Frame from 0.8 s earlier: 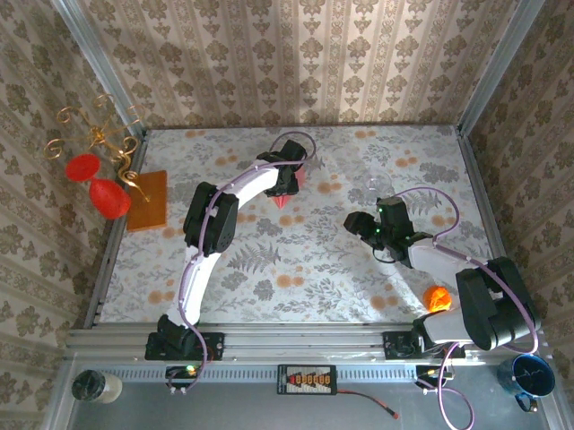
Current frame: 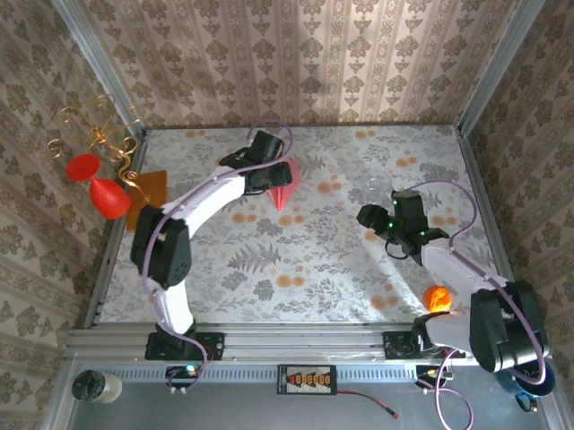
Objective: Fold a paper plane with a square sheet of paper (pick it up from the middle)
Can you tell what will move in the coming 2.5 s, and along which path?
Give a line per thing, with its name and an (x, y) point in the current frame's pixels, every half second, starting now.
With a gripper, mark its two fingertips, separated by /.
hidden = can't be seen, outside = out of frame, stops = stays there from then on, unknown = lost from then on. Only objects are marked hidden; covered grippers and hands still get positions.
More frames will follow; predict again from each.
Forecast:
robot's left gripper: (266, 180)/(285, 176) (191, 199)/(224, 192) (160, 219)/(193, 212) (165, 213)/(196, 209) (174, 203)/(204, 202) (175, 201)/(206, 201)
robot's right gripper: (363, 214)/(379, 223) (383, 190)/(414, 199) (409, 202)/(442, 213) (396, 199)/(428, 204) (388, 200)/(419, 202) (388, 200)/(419, 202)

